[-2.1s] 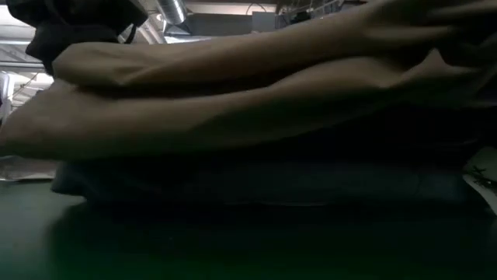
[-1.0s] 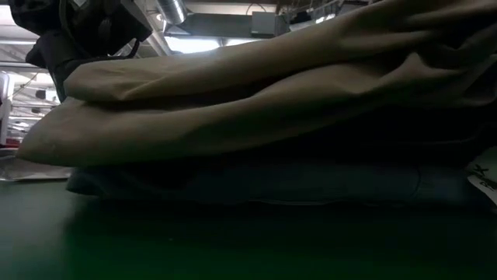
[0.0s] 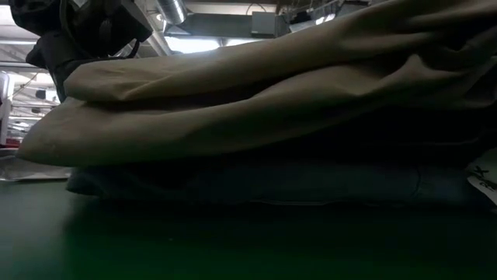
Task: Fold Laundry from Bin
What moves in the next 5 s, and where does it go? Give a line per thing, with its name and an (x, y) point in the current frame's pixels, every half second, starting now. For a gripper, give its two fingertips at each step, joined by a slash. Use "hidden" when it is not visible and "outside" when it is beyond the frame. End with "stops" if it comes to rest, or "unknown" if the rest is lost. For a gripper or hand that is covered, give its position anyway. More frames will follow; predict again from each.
tan pants: (264, 89) (264, 89) (264, 89) (252, 82) (241, 75) (229, 68) (200, 21) hidden hidden hidden (155, 0)
dark blue jeans: (301, 142) (301, 142) (301, 142) (294, 137) (287, 133) (280, 128) (257, 96) (248, 66) (241, 54) (245, 58) (252, 74)
light blue jeans: (273, 182) (273, 182) (273, 182) (266, 182) (259, 183) (252, 183) (236, 174) (225, 162) (217, 152) (221, 156) (233, 171)
left gripper: (105, 167)/(113, 140) (105, 167)/(113, 140) (105, 167)/(113, 140) (101, 169)/(109, 141) (97, 170)/(105, 143) (93, 171)/(101, 144) outside outside outside outside outside

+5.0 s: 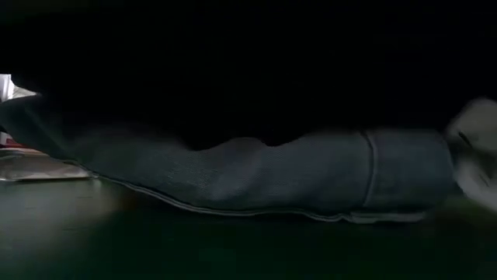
tan pants: (155, 0) (217, 0) (241, 4) (211, 3) (155, 0) hidden hidden hidden hidden hidden hidden
dark blue jeans: (252, 74) (256, 84) (264, 92) (248, 89) (230, 75) (215, 62) (203, 43) (193, 23) (188, 15) (194, 43) (199, 52)
light blue jeans: (233, 171) (241, 175) (245, 175) (234, 178) (217, 179) (200, 174) (193, 151) (188, 128) (190, 122) (173, 159) (164, 170)

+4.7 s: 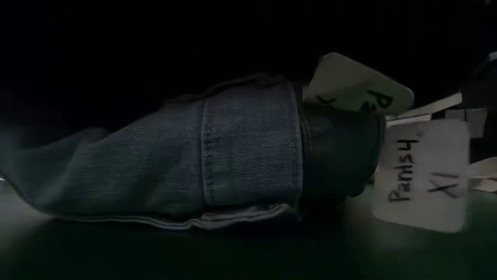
tan pants: hidden hidden hidden (169, 5) (160, 10) (148, 19) (148, 19) hidden hidden hidden (132, 0)
dark blue jeans: (194, 43) (202, 58) (215, 80) (224, 98) (220, 103) (214, 113) (214, 113) (216, 92) (217, 79) (217, 82) (217, 85)
light blue jeans: (171, 159) (159, 177) (161, 185) (162, 191) (157, 191) (148, 191) (148, 191) (148, 185) (147, 181) stops

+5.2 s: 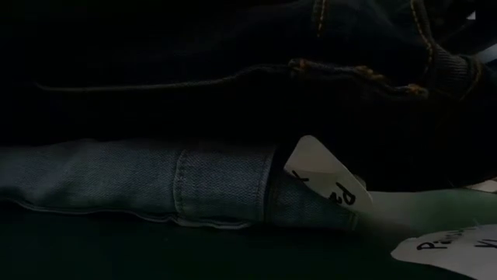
tan pants: (132, 0) (132, 0) (133, 0) (140, 0) (140, 0) (140, 0) (143, 1) (145, 3) stops
dark blue jeans: (217, 86) (217, 85) (218, 83) (221, 84) (221, 86) (221, 86) (222, 90) (223, 94) stops

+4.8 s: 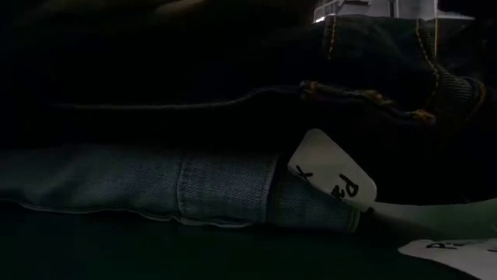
tan pants: (148, 4) (148, 4) (146, 2) (128, 6) (128, 6) (128, 6) (116, 2) hidden hidden hidden hidden
dark blue jeans: (224, 97) (224, 97) (221, 94) (194, 96) (194, 96) (194, 96) (185, 97) (177, 81) (174, 54) (171, 27) (166, 10)
light blue jeans: (146, 184) (146, 184) (146, 184) (130, 180) (130, 180) (130, 180) (117, 183) (102, 172) (90, 152) (78, 132) (78, 115)
right gripper: outside (443, 206)/(427, 148) (381, 171)/(373, 124) (346, 156)/(334, 113) (346, 156)/(334, 113) (343, 156)/(334, 117) (332, 163)/(325, 130) (316, 152)/(309, 122) (300, 127)/(292, 98) (283, 101)/(276, 74) (252, 70)/(247, 45)

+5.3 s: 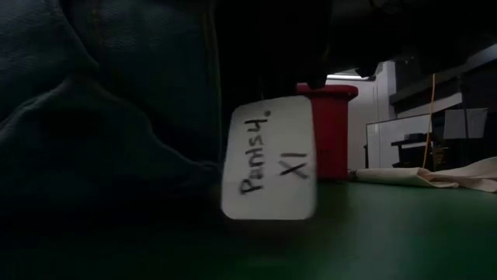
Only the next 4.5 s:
dark blue jeans: (163, 0) (189, 0) (200, 0) (182, 14) (174, 42) (176, 66) (179, 83) (158, 89) (135, 76) (129, 93)
light blue jeans: (78, 105) (120, 99) (113, 107) (92, 139) (94, 166) (95, 185) (84, 199) (51, 207) (72, 216) (82, 219)
right gripper: (233, 51)/(229, 27) (236, 25)/(232, 8) (237, 32)/(233, 10) (248, 82)/(242, 54) (263, 121)/(255, 91) (271, 148)/(263, 117) (273, 163)/(266, 132) (258, 157)/(250, 126) (225, 122)/(217, 92) (224, 131)/(214, 102)

